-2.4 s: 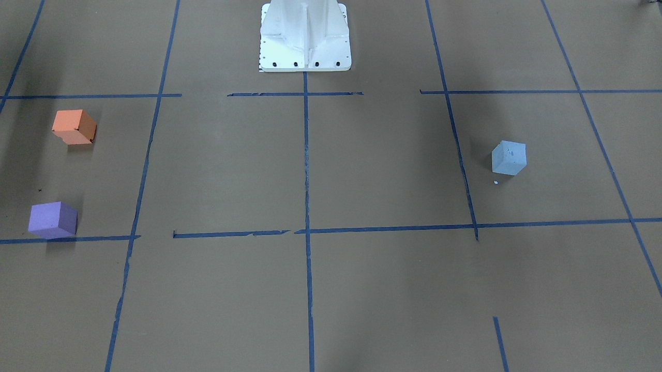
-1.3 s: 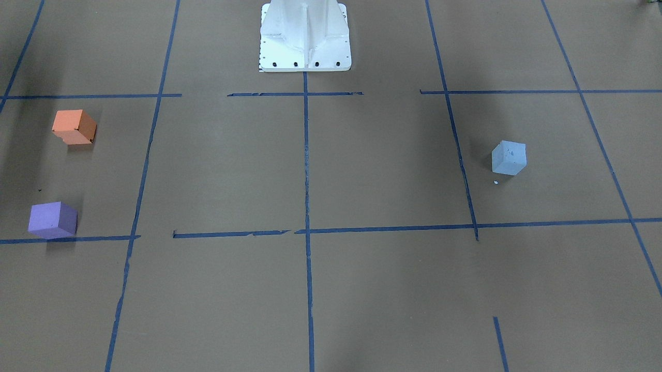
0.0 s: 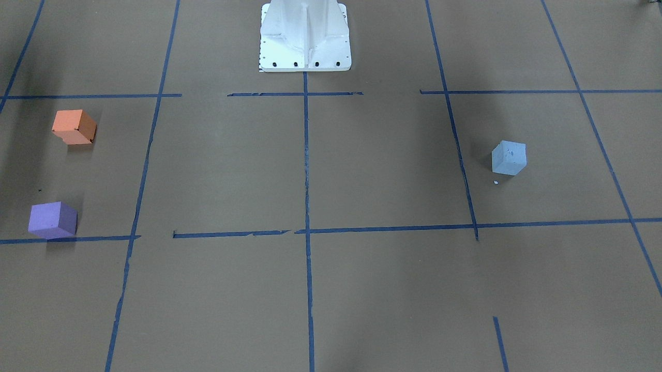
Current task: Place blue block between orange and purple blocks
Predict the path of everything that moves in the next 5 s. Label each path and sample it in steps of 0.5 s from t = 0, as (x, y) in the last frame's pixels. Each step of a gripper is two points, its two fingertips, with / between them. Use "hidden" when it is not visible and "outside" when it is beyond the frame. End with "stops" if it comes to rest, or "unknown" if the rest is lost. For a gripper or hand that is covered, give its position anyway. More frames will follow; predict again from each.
light blue block: (509, 158) (509, 158) (509, 158) (509, 158) (498, 159) (480, 159) (461, 160) (418, 160) (364, 159) (317, 158) (311, 161)
robot's left gripper: outside (661, 127)/(620, 115) (588, 147)/(550, 143) (546, 159)/(510, 155) (532, 167)/(498, 161) (529, 167)/(497, 162) (480, 168)/(462, 166) (394, 157)/(376, 154) (353, 154)/(334, 153) (326, 165)/(308, 165) (319, 168)/(300, 168)

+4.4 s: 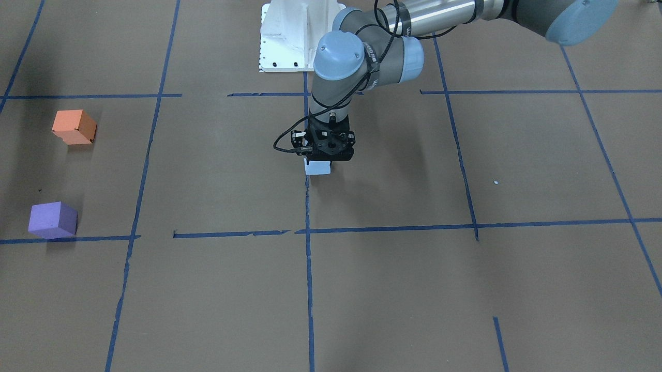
light blue block: (318, 158) (312, 161) (308, 162) (308, 162) (308, 162) (308, 162) (308, 162) (304, 162) (272, 160) (240, 158) (201, 157)
robot's left gripper: (329, 163)/(311, 163) (319, 168)/(301, 168) (324, 164)/(288, 164) (349, 149)/(309, 145) (448, 136)/(408, 127) (550, 137)/(507, 125) (565, 135)/(522, 124) stops
robot's right gripper: outside outside outside (86, 129)/(47, 133) (228, 135)/(189, 135) (302, 146)/(265, 144) (333, 155)/(296, 155) (330, 163)/(294, 166) (325, 165)/(295, 169) (291, 163)/(271, 166) (193, 154)/(170, 158)

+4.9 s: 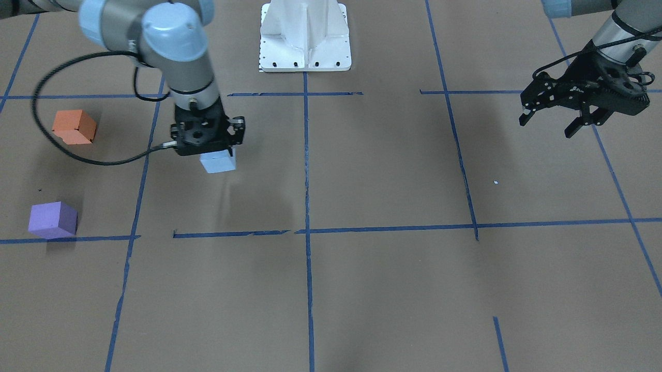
light blue block: (217, 156) (161, 160) (106, 165) (58, 169) (60, 171) (62, 172) stops
robot's left gripper: (565, 135)/(523, 124) (565, 134)/(523, 123) (564, 132)/(521, 121) (563, 132)/(521, 121) (563, 132)/(520, 121) (563, 129)/(520, 118) (562, 127)/(520, 116) (563, 127)/(520, 116) (581, 131)/(537, 121) (639, 136)/(590, 124) outside/(635, 112)
robot's right gripper: (227, 157)/(205, 159) (108, 154)/(83, 158) (71, 163)/(46, 164) (73, 174)/(49, 174) (73, 179)/(49, 180) (75, 180)/(50, 180) (84, 178)/(43, 178) (49, 153)/(1, 153) outside outside outside

